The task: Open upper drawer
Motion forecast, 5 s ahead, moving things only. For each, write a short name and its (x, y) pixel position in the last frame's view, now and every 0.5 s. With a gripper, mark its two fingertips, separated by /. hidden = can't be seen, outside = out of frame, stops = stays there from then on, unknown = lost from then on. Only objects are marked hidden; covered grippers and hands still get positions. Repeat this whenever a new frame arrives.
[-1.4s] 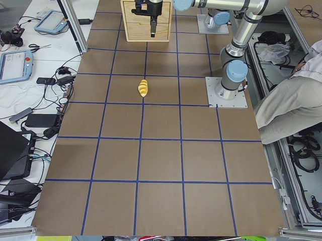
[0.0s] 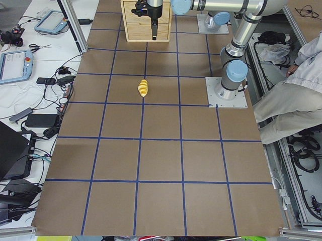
black robot gripper: (154, 40)/(154, 38) (151, 37)/(152, 35) (148, 33)/(150, 31) (146, 30)/(149, 29) (147, 28)/(149, 27) (147, 26)/(150, 24) (147, 25)/(150, 24) (147, 27)/(150, 26) (146, 29)/(149, 28) (145, 31)/(148, 30) (144, 33)/(146, 32)

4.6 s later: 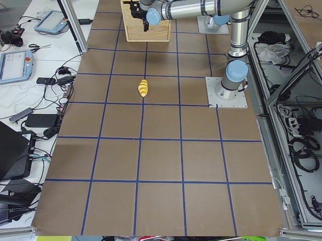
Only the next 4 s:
wooden drawer with black handle: (146, 14) (146, 15) (146, 17) (146, 19) (146, 21) (145, 23) stops
black robot gripper: (145, 32)/(147, 30) (144, 33)/(146, 32) (142, 36)/(144, 34) (141, 39)/(142, 37) (140, 42)/(141, 40) (140, 43)/(141, 42) (142, 43)/(142, 41) (145, 43)/(145, 41) (149, 45)/(149, 43)

